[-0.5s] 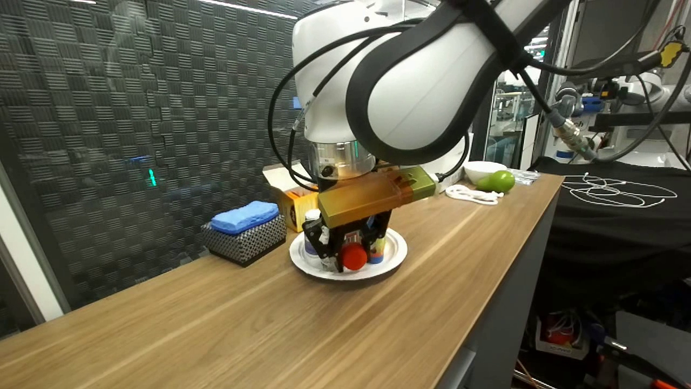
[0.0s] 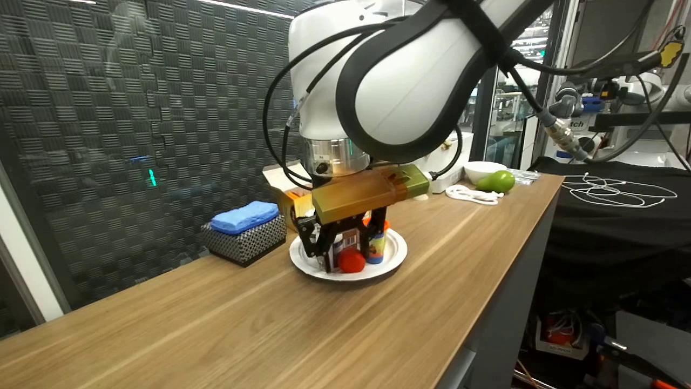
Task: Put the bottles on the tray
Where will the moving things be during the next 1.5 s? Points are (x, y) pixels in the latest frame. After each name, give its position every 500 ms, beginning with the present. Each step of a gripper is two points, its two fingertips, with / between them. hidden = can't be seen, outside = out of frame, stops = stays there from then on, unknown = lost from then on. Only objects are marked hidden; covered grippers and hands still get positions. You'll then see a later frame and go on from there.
gripper: (362, 257)/(329, 269) (356, 251)/(308, 270) (359, 229)/(304, 249) (449, 158)/(390, 183)

